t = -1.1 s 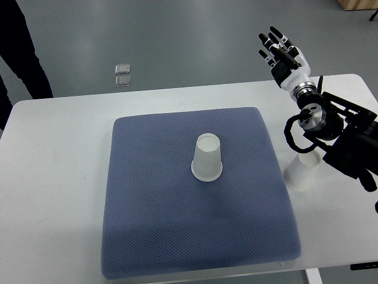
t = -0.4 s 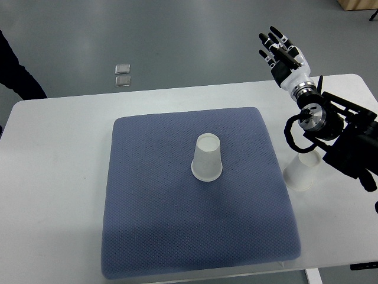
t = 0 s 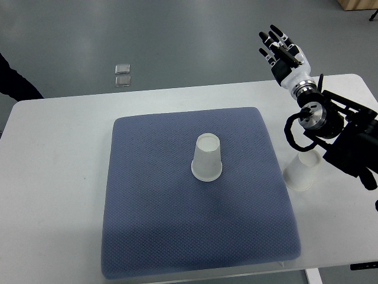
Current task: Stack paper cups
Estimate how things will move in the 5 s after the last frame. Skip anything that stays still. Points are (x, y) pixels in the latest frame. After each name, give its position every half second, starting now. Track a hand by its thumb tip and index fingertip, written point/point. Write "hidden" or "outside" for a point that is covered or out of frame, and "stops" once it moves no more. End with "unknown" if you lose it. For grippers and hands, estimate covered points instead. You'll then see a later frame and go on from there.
white paper cup: (302, 170) (302, 170) (302, 170) (302, 170) (302, 170) (302, 170) (302, 170) (302, 170) (302, 169) (300, 166) (275, 142)
five-fingered robot hand: (260, 33)/(272, 25) (271, 18)/(283, 5) (291, 64)/(290, 49) (314, 126)/(295, 109) (323, 159)/(296, 142) (322, 168)/(296, 152) (319, 172)/(295, 155) (315, 176)/(292, 159) (312, 176)/(290, 159) (309, 172)/(289, 158) (285, 147)/(263, 134)

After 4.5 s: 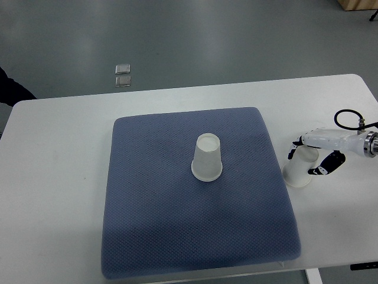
white paper cup: (300, 166) (275, 142) (250, 117) (227, 118) (217, 127) (213, 131) (211, 137) (207, 150) (207, 155) stops
five-fingered robot hand: (309, 172)/(289, 159) (285, 147)/(263, 134) (261, 122)/(237, 110) (239, 122)/(214, 112) (229, 131)/(204, 122) (226, 135)/(200, 125) (226, 140)/(198, 129) (224, 143)/(195, 129) (213, 96)/(189, 75) (210, 30)/(200, 2) (233, 25)/(239, 8)

